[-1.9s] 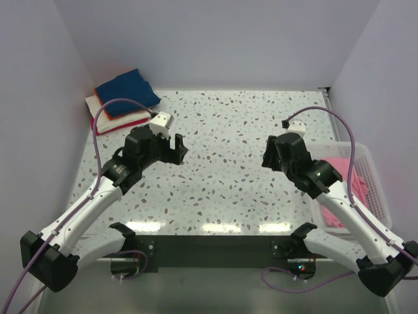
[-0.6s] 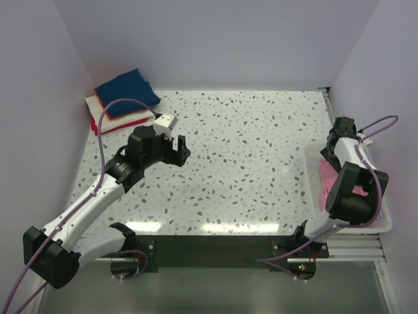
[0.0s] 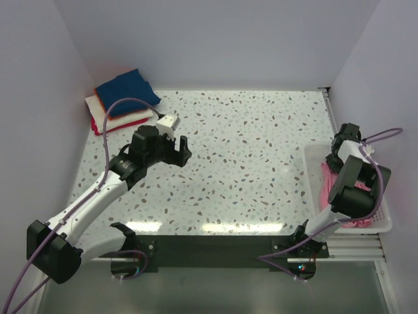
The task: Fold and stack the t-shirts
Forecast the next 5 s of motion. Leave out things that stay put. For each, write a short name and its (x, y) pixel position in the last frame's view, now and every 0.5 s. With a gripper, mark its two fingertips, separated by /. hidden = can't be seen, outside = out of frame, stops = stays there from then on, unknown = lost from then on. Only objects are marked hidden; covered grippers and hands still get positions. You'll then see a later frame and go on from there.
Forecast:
pink t-shirt: (344, 195) (334, 174) (282, 117) (224, 137) (225, 150) (225, 149) (226, 148) (226, 142) (216, 150) (206, 146) (202, 145)
robot's left gripper: (173, 146)/(191, 153) (174, 147)/(191, 154) (173, 147)/(191, 154) (169, 146)/(188, 152) (187, 180)/(203, 184) (193, 183)/(208, 184) (202, 180)/(207, 181) (182, 151)/(182, 151) (152, 119)/(153, 119) (150, 123)/(164, 119) (146, 171)/(156, 166)
robot's right gripper: (333, 171)/(333, 171) (341, 141)/(341, 141) (300, 81)/(300, 81) (241, 116)/(248, 117) (246, 156)/(258, 159) (243, 160)/(256, 163) (248, 161)/(252, 162) (270, 148)/(270, 148) (285, 119)/(285, 119) (269, 114)/(278, 118) (270, 139)/(279, 143)

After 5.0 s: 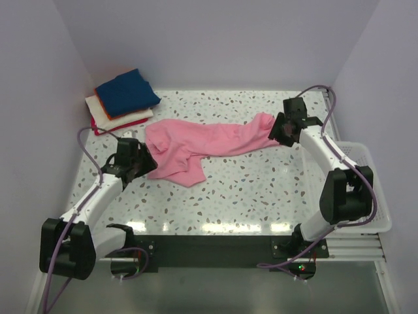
robot's left gripper: (146, 168)/(156, 164) (147, 175)/(156, 169) (148, 175)/(155, 171) (150, 166)/(150, 166) (142, 154)/(149, 151) (142, 180)/(153, 174) (146, 176)/(153, 172) (152, 173)/(152, 173) (137, 143)/(137, 143) (128, 146)/(128, 146) (129, 146)/(129, 146)

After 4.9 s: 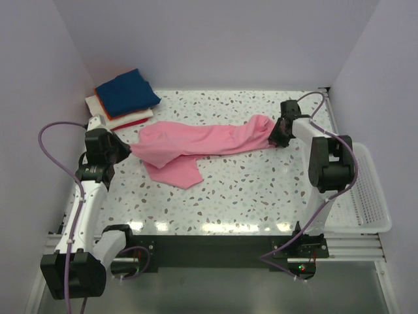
pink t-shirt: (199, 146) (199, 146) (199, 146) (199, 146) (204, 151) (208, 154) (208, 154) (208, 154) (203, 149) (198, 136) (194, 121)
robot's left gripper: (128, 146)/(128, 146) (130, 146)/(130, 146) (131, 146)/(131, 146) (128, 146)/(128, 146) (127, 144)/(127, 144) (130, 150)/(130, 150) (132, 151)/(132, 151) (133, 150)/(133, 150) (136, 138)/(136, 138) (119, 82)/(119, 82) (83, 49)/(83, 49)
robot's right gripper: (270, 143)/(275, 146) (270, 141)/(273, 142) (272, 142)/(274, 143) (280, 140)/(280, 140) (285, 143)/(291, 145) (280, 169)/(289, 172) (273, 172)/(282, 176) (275, 174)/(280, 177) (277, 144)/(277, 144) (288, 91)/(288, 91) (309, 71)/(309, 71)

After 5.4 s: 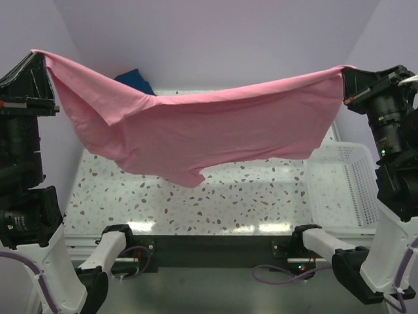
pink t-shirt: (193, 123) (195, 129) (197, 93) (192, 67) (198, 89) (212, 120) (218, 134) (218, 142) (216, 148) (216, 146) (216, 142)
robot's left gripper: (37, 48)/(37, 48) (64, 21)/(64, 21) outside outside (130, 64)/(130, 64) (141, 147)/(141, 147) (133, 174)/(133, 174) (125, 175)/(125, 175) (132, 172)/(132, 172) (140, 156)/(140, 156) (143, 140)/(143, 140)
robot's right gripper: (346, 66)/(346, 66) (316, 60)/(316, 60) (288, 37)/(288, 37) (288, 39)/(288, 39) (278, 104)/(278, 104) (275, 162)/(275, 162) (282, 174)/(282, 174) (289, 183)/(289, 183) (285, 185)/(285, 185) (283, 169)/(283, 169) (282, 166)/(282, 166)

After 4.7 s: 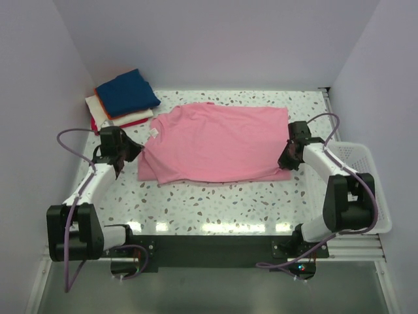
robot's left gripper: (143, 147)/(143, 147) (144, 133)/(144, 133) (145, 125)/(145, 125) (146, 122)/(146, 122) (151, 114)/(151, 114) (155, 115)/(155, 115) (149, 113)/(157, 106) (137, 153)/(144, 146) (142, 165)/(150, 157) (143, 160)/(146, 156) (141, 159)/(142, 158)
robot's right gripper: (282, 167)/(282, 167) (283, 164)/(283, 164) (286, 160)/(286, 160) (284, 155)/(284, 155) (284, 154)/(284, 154) (284, 152)/(284, 152) (274, 143)/(283, 148) (245, 149)/(251, 150) (231, 147)/(236, 148) (229, 149)/(234, 150) (223, 153)/(227, 153)

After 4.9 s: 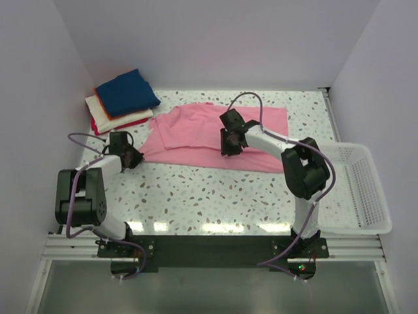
pink t-shirt: (217, 137) (214, 138) (210, 140) (206, 143) (204, 151) stops
robot's left gripper: (142, 159)/(142, 158) (138, 160)/(139, 160) (134, 161)/(134, 160) (127, 164)/(127, 163) (124, 175)/(124, 175) (119, 182)/(127, 172) (116, 155)/(126, 147) (122, 144)/(131, 136) stops
robot's right gripper: (223, 154)/(228, 154) (225, 147)/(229, 147) (237, 148)/(243, 148) (251, 166)/(258, 166) (256, 181)/(263, 182) (256, 179)/(263, 180) (187, 157)/(193, 154) (153, 162)/(159, 157) (146, 167)/(153, 161) (150, 166)/(152, 164) (153, 162)/(153, 162)

